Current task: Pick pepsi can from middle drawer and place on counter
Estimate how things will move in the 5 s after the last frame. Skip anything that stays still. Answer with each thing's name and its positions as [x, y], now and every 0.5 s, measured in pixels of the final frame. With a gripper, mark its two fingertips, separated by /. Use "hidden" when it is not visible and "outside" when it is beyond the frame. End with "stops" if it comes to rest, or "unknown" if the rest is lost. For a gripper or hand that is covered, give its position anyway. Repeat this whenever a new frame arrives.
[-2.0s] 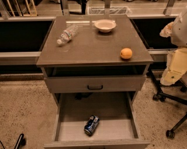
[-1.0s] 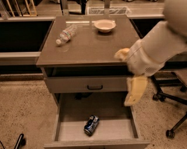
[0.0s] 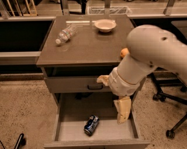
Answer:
robot gripper: [97, 81]/[120, 123] [87, 90]/[112, 126] [87, 91]/[111, 126] [86, 96]/[110, 128] [83, 109]/[108, 137] [82, 117]/[107, 142] [87, 115]/[109, 141] [89, 114]/[107, 138] [87, 117]/[101, 135] [86, 119]/[95, 131] [86, 120]/[93, 130]

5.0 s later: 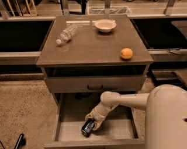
blue pepsi can: [89, 127] [89, 127] [89, 129] [88, 128] [88, 122] [89, 113] [91, 104] [91, 101] [87, 99] [68, 81] [66, 65]
robot gripper: [86, 120]/[93, 130] [83, 120]/[93, 133] [79, 119]/[95, 136] [81, 122]/[91, 134] [83, 117]/[91, 128] [85, 108]/[92, 120] [86, 98]/[93, 111] [86, 95]/[92, 109] [82, 93]/[89, 107] [62, 75]/[71, 89] [62, 60]/[70, 74]

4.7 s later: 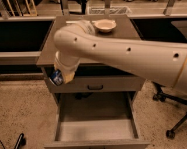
blue pepsi can: [61, 75] [69, 61] [76, 47] [82, 37] [83, 37] [90, 40] [95, 41] [92, 46] [90, 49] stops
robot gripper: [56, 69]/[65, 83] [65, 56]/[72, 69] [75, 43]/[78, 56] [82, 34]/[82, 47] [83, 33]/[82, 47] [89, 36]/[87, 49] [94, 37]/[91, 48] [92, 41]/[88, 53] [90, 45]/[86, 56] [93, 37]/[84, 59] [94, 31]/[85, 52]

